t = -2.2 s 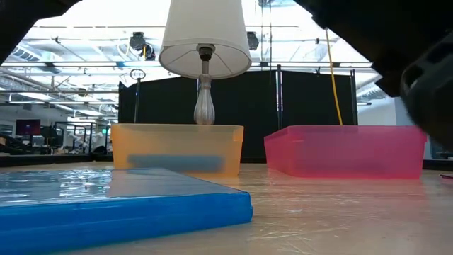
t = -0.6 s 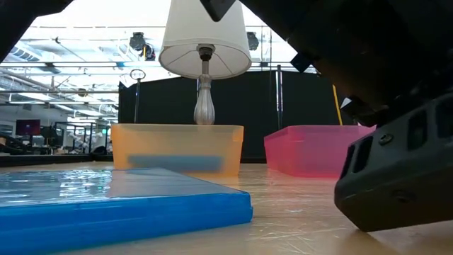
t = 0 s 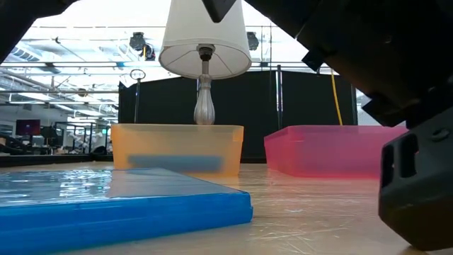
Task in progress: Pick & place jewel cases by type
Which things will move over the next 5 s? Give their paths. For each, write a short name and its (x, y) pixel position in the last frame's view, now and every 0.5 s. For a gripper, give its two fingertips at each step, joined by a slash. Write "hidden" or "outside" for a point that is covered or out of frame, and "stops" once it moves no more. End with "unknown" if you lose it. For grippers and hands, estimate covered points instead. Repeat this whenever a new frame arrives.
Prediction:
clear and black CD jewel case: hidden hidden hidden hidden (449, 145) (438, 95) (423, 32) (378, 11) hidden hidden hidden
right gripper: (452, 164)/(452, 181) (452, 169)/(452, 177) (452, 142)/(452, 147) (450, 140)/(450, 146) (435, 133)/(436, 139) (419, 82)/(421, 88) (403, 20)/(406, 25) (364, 5)/(366, 7) outside outside outside

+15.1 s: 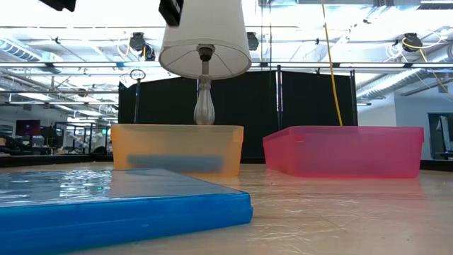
clear and black CD jewel case: hidden hidden hidden hidden hidden hidden hidden (268, 4) (290, 28) (313, 94) (319, 126)
right gripper: outside outside outside outside outside outside outside outside (318, 13)/(321, 15) (326, 70)/(329, 73) (334, 103)/(338, 105)

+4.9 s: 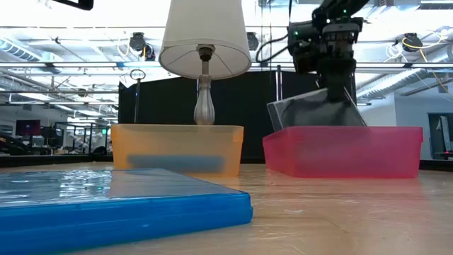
clear and black CD jewel case: (318, 123) (325, 138) (331, 151) (333, 152) (333, 152) (333, 153) (335, 163) stops
right gripper: (333, 100)/(336, 102) (339, 118)/(343, 119) (345, 132)/(349, 134) (323, 127)/(335, 126) (309, 118)/(321, 113) (310, 130)/(322, 127) (309, 131)/(322, 127) (311, 126)/(321, 123) outside outside outside

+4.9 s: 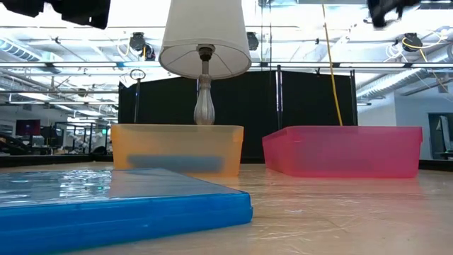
translucent blue Blu-ray case: (96, 202) (96, 202) (96, 202) (96, 202) (96, 202) (96, 202) (92, 202) (97, 192) (98, 150) (90, 88) (98, 88)
right gripper: outside outside outside (243, 37)/(241, 66) (237, 76)/(241, 113) (220, 129)/(234, 162) (187, 147)/(207, 167) (153, 130)/(171, 159) (136, 100)/(146, 131) (141, 78)/(144, 87) (147, 95)/(150, 98)
left gripper: outside outside outside outside outside (16, 155)/(0, 156) (23, 156)/(0, 157) (30, 155)/(0, 157) (33, 154)/(0, 157) outside outside

